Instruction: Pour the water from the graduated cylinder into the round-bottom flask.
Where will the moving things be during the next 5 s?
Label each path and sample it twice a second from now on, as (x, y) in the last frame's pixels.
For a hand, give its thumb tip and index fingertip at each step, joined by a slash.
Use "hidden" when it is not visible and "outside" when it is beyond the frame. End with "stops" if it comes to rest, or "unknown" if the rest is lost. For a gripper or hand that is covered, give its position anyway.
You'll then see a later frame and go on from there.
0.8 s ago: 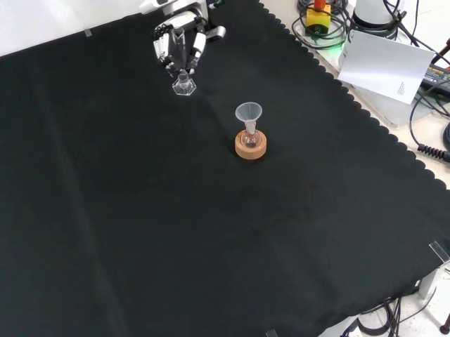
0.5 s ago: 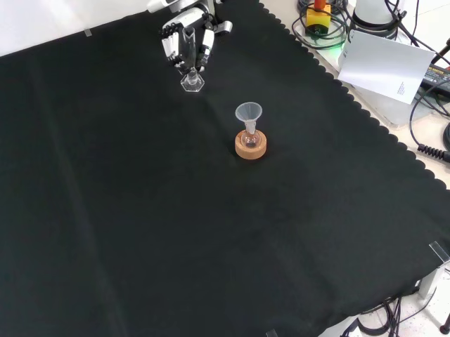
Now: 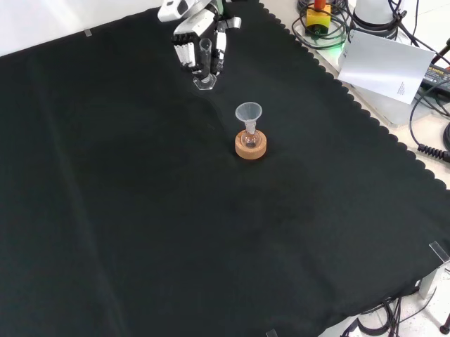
clear graduated cylinder: (205, 64) (217, 72) (221, 76) (227, 80) (231, 81) (230, 79) (231, 77) (233, 77) (233, 76) stops
white five-fingered robot hand: (217, 71)/(198, 70) (226, 79)/(210, 81) (233, 82)/(217, 88) (239, 85)/(224, 95) (245, 86)/(227, 98) (243, 82)/(226, 95) (244, 81)/(226, 94) (245, 81)/(229, 94) (246, 81)/(229, 93) stops

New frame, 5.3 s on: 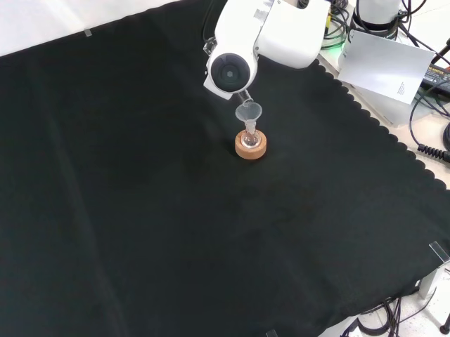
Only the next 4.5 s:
clear graduated cylinder: (230, 74) (229, 74) (230, 76) (232, 79) (230, 79) (226, 79) (209, 54) (192, 28) (199, 41) (213, 63)
white five-fingered robot hand: (244, 77)/(228, 90) (243, 77)/(227, 90) (244, 79)/(227, 92) (245, 82)/(228, 94) (242, 83)/(225, 95) (240, 84)/(221, 95) (223, 61)/(205, 69) (207, 38)/(188, 42) (216, 48)/(197, 53) (231, 67)/(212, 73)

